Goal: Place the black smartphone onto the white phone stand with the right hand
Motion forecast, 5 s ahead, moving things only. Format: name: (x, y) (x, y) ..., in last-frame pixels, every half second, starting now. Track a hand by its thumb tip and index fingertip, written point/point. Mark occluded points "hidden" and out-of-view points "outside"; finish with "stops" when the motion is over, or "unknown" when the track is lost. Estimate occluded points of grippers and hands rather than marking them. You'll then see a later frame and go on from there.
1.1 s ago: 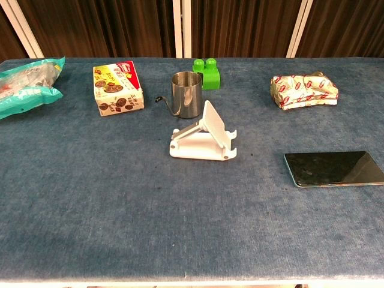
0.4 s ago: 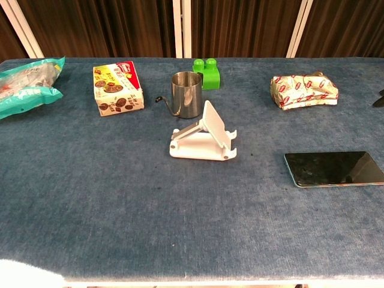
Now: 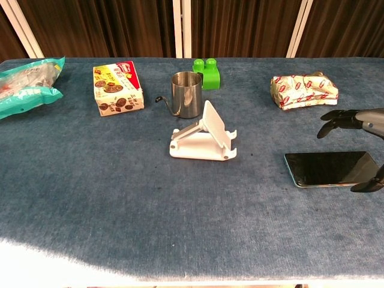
black smartphone: (334, 169) (334, 169) (334, 169) (323, 157) (310, 127) (242, 80) (208, 90) (199, 97) (204, 106) (208, 108) (209, 108)
right robot hand: (352, 190)/(318, 137) (323, 192)/(298, 152) (320, 190)/(299, 154) (310, 175)/(293, 140) (298, 142)/(283, 105) (227, 89)/(221, 49) (190, 95)/(191, 60) (180, 101)/(183, 68) (182, 107)/(182, 73) (190, 99)/(191, 71) (300, 80)/(293, 31)

